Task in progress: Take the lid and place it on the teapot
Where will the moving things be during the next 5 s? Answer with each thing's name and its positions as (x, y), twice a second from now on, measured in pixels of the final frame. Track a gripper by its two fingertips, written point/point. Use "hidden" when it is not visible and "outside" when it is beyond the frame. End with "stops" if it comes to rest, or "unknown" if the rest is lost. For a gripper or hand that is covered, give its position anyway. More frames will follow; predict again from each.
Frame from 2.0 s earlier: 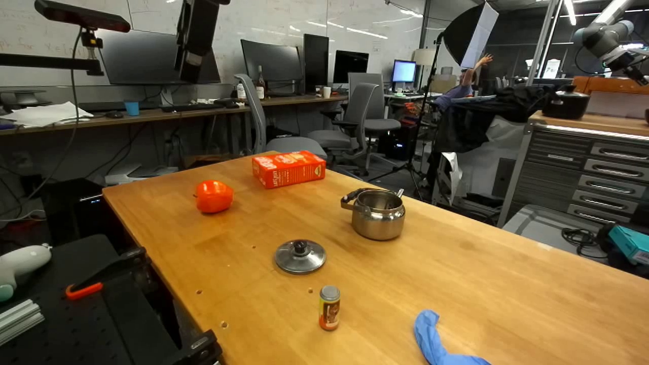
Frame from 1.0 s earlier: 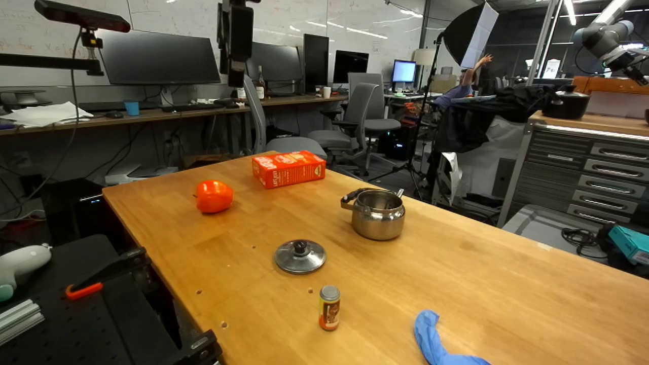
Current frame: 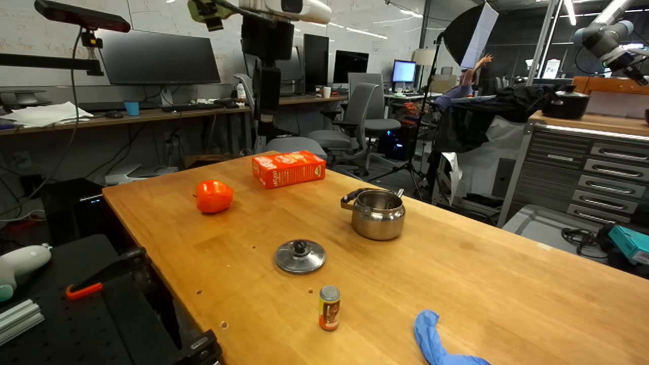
round metal lid with black knob: (300, 255) (300, 255) (300, 255) (300, 255) (300, 255) (300, 255) (300, 255) (300, 255) (301, 257) (301, 257) (305, 233)
gripper: (265, 135)/(260, 121) (276, 153)/(271, 137) (286, 175)/(282, 156) (297, 197)/(293, 177) (301, 218)/(297, 196) (305, 231)/(301, 208) (305, 246)/(301, 222) (302, 257)/(299, 233) (299, 257)/(298, 247) (299, 254)/(299, 246) (303, 230)/(303, 223)

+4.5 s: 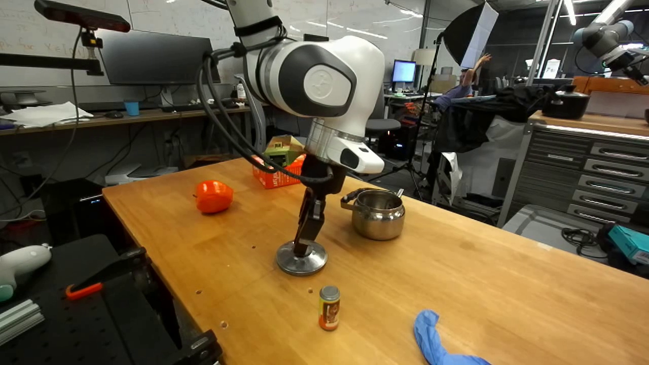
round metal lid with black knob: (301, 257) (305, 230) (307, 190) (323, 164) (343, 148) (369, 149) (394, 150) (382, 164) (369, 178) (373, 187) (376, 193)
gripper: (299, 253)/(299, 246) (303, 227)/(303, 221) (306, 186)/(306, 180) (324, 159)/(323, 154) (335, 140)/(335, 136) (355, 143)/(355, 138) (393, 146)/(393, 142) (376, 166)/(376, 162) (367, 174)/(368, 170) (373, 183)/(373, 179) (375, 190)/(376, 185)

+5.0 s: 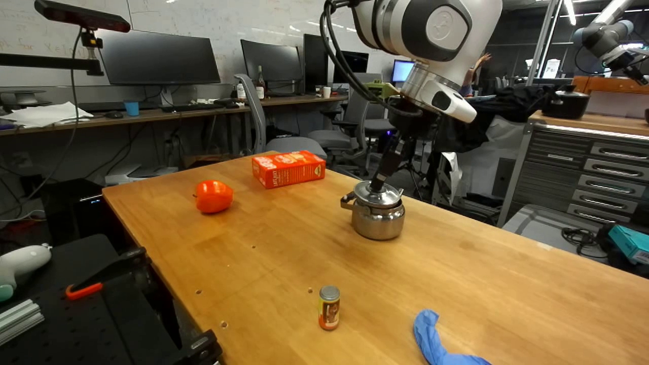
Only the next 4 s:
gripper: (375, 190)/(376, 185) (377, 181)/(378, 176) (378, 184)/(379, 179) (379, 192)/(380, 187) (379, 194)/(381, 189) (379, 199)/(380, 195) (372, 191)/(375, 182) (355, 125)/(349, 115) (306, 75)/(288, 76)

